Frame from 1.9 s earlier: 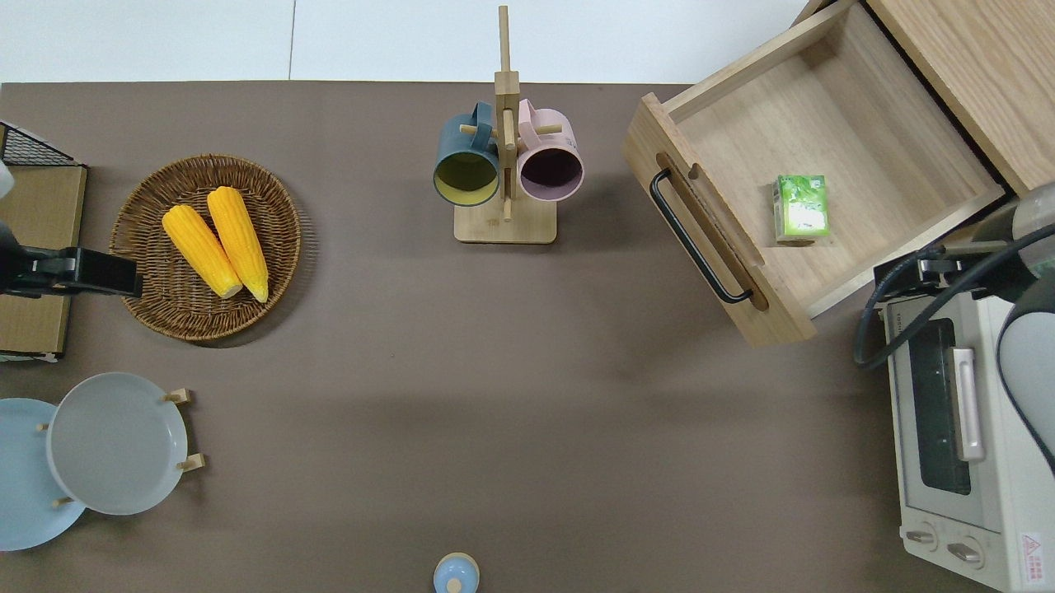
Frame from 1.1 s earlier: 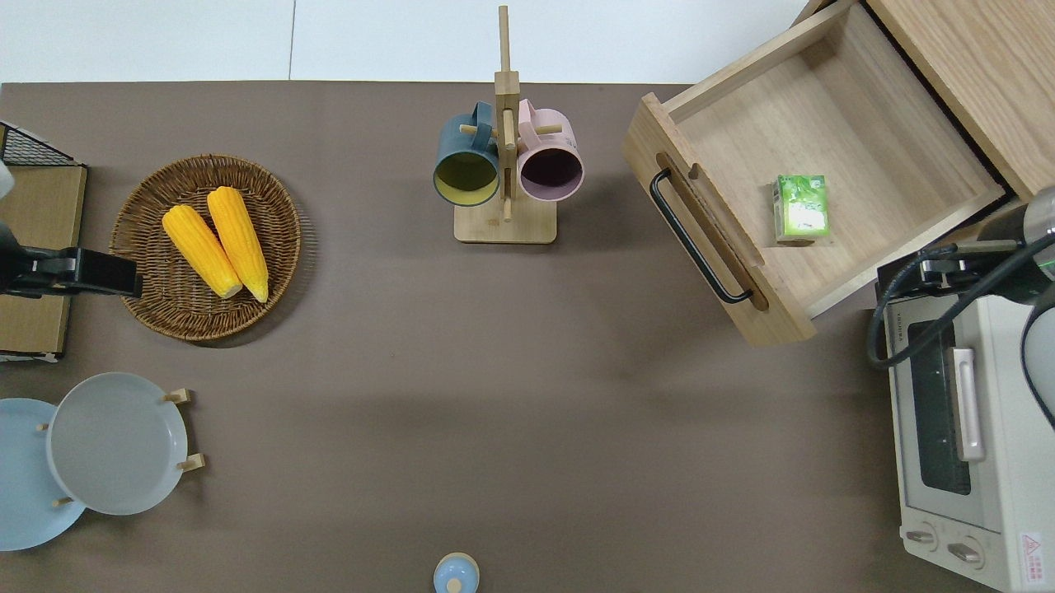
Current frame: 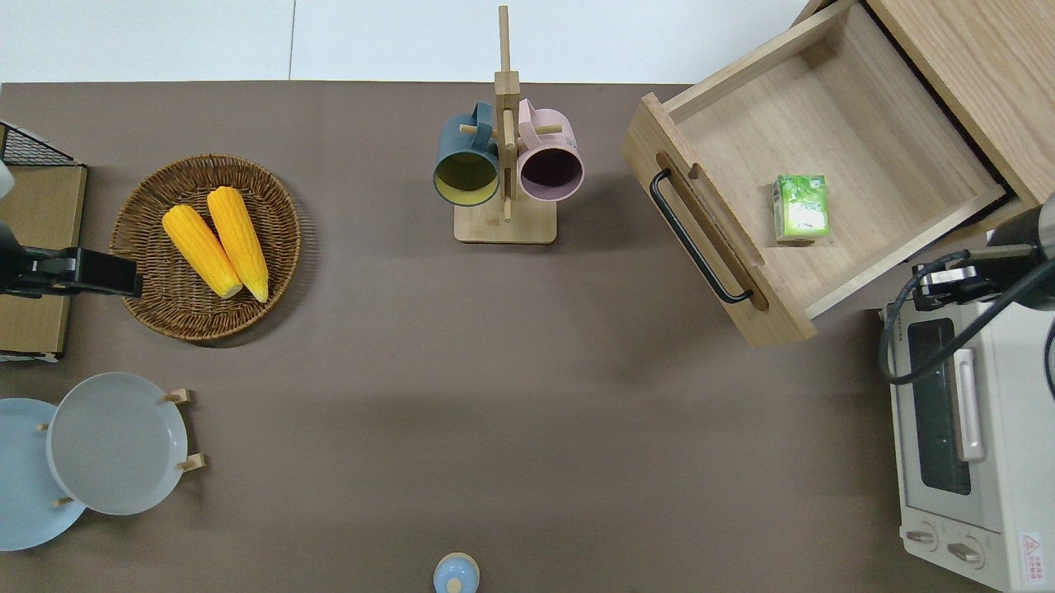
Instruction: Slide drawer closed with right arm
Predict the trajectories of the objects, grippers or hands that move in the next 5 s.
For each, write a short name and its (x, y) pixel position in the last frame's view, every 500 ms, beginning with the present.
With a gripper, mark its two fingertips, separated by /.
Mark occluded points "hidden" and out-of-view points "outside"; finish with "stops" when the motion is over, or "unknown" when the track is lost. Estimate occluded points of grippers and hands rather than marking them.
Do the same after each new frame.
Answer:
wooden drawer with black handle: (814, 171) (814, 171) (814, 171) (814, 171) (814, 171) (814, 171) (814, 171) (818, 169) (834, 159) (880, 133) (919, 110)
right gripper: (912, 273)/(913, 295) (829, 276)/(833, 299) (747, 278)/(754, 304) (666, 270)/(677, 299) (616, 245)/(629, 275) (600, 238)/(612, 268) (603, 221)/(614, 256) (627, 199)/(639, 244) (646, 190)/(659, 239) (698, 175)/(706, 226) (745, 161)/(748, 214)

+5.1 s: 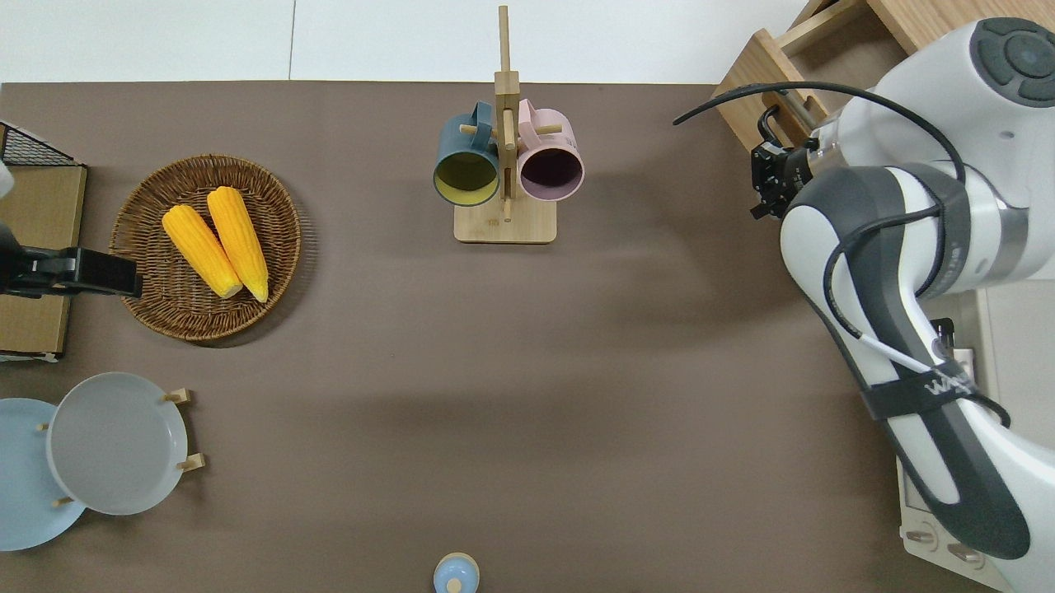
wooden drawer with black handle: (928, 104) (962, 83) (979, 73) (991, 67) stops
right gripper: (757, 158)/(758, 211) (812, 155)/(809, 209) (850, 157)/(842, 210) (884, 160)/(871, 212) (895, 161)/(880, 212) (867, 162)/(853, 215) (788, 178)/(783, 234) (827, 214)/(825, 256) (866, 249)/(867, 278) (899, 273)/(901, 295) (888, 287)/(890, 307)

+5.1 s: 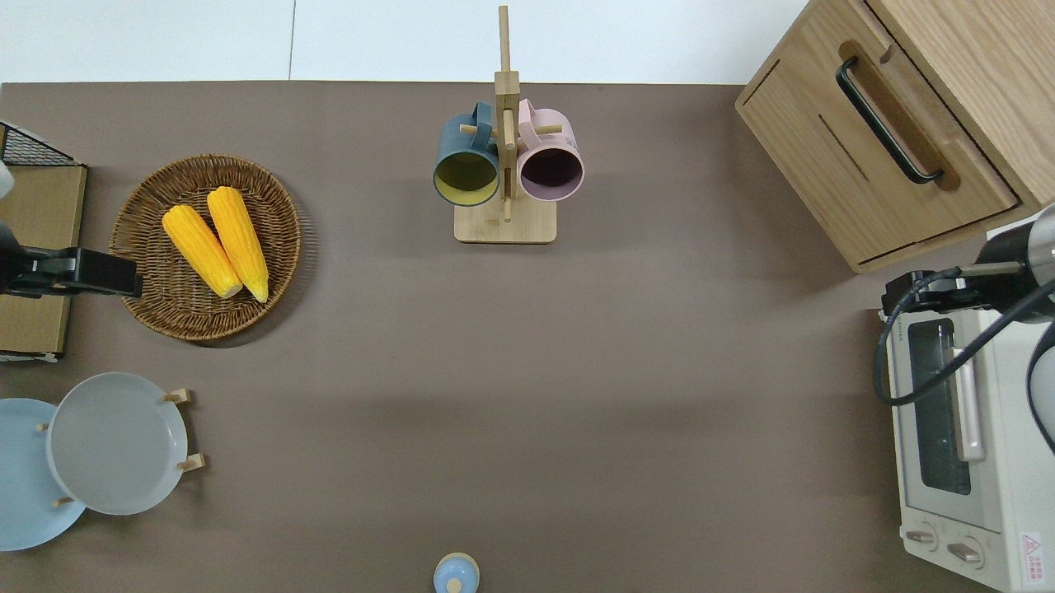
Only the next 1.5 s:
right gripper: (885, 288)/(887, 308) (864, 277)/(865, 297) stops

